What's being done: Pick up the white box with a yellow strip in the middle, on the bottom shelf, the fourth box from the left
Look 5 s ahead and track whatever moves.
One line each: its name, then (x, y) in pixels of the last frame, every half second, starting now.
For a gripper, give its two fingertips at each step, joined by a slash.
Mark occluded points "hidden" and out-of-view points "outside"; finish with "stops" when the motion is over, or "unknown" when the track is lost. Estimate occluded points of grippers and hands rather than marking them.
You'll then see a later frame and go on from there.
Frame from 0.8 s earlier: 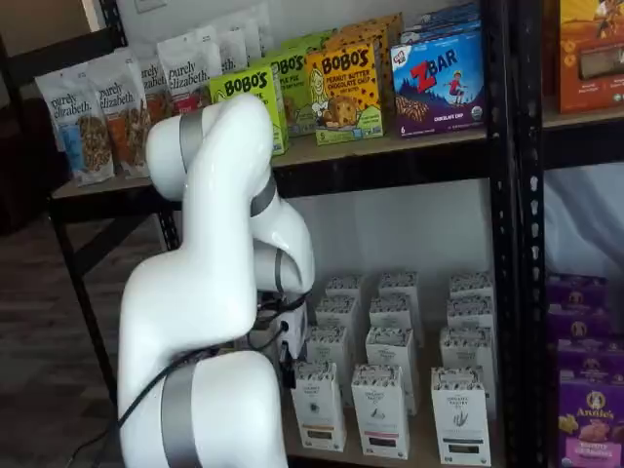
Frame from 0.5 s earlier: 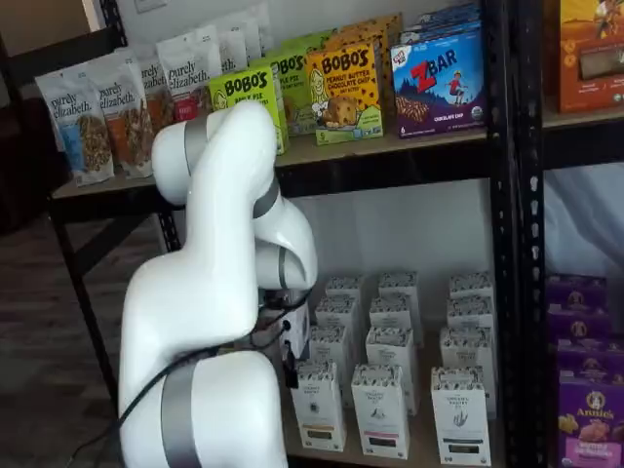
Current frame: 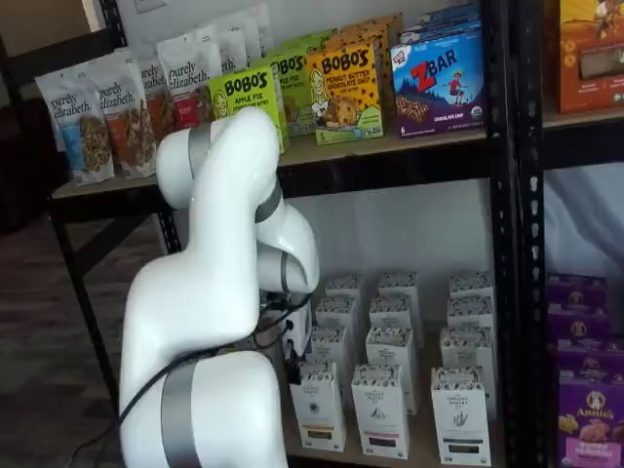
gripper: (296, 372)/(305, 344) (303, 368)/(312, 341) (305, 370)/(314, 343) (306, 374)/(315, 348) (307, 377)/(316, 351) (308, 383)/(317, 356) (311, 386)/(319, 359) (312, 386)/(320, 360) (312, 385)/(319, 364) stops

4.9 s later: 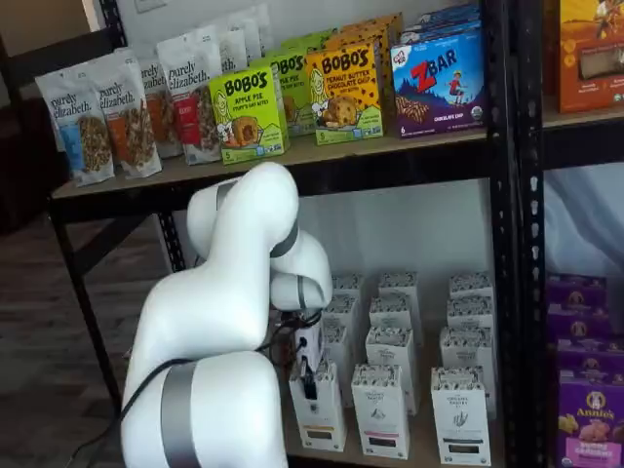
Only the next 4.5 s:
white box with yellow strip: (318, 407) (316, 407) (314, 408) (309, 412) (303, 417) (298, 417) (294, 415) (287, 407) (275, 392) (268, 382)
gripper: (311, 385)/(317, 365) (310, 385)/(315, 368) (307, 385)/(312, 370) (301, 390)/(306, 374) (293, 396)/(299, 380) (289, 400)/(295, 382) (282, 396)/(289, 378) (273, 382)/(280, 363) (260, 366)/(268, 347) (250, 353)/(259, 334)

